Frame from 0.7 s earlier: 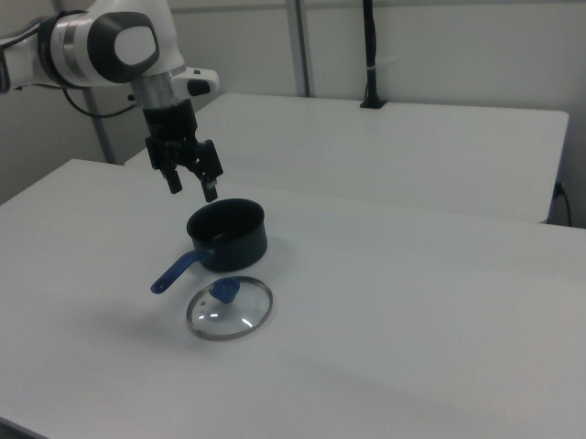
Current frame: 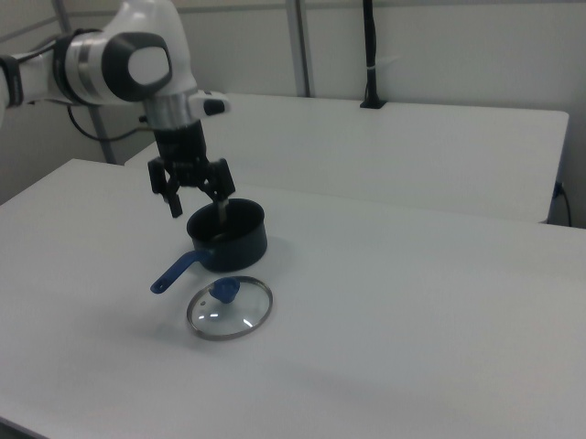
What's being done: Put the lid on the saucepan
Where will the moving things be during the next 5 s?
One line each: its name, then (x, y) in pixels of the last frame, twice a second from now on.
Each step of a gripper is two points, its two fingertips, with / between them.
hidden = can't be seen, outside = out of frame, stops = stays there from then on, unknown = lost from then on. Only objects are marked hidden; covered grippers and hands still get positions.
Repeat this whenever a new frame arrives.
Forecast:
glass lid with blue knob: (230, 308) (230, 308) (230, 308) (231, 308) (231, 308) (232, 308) (232, 308) (232, 308) (231, 289) (227, 255) (224, 222)
black robot gripper: (177, 216)/(223, 221) (192, 266)/(239, 268) (203, 294)/(249, 294) (208, 294)/(247, 294) (213, 294)/(246, 294) (215, 293)/(245, 294) (215, 293)/(245, 295) (215, 293)/(245, 297) (213, 273)/(241, 277) (210, 239)/(236, 241) (206, 205)/(230, 206)

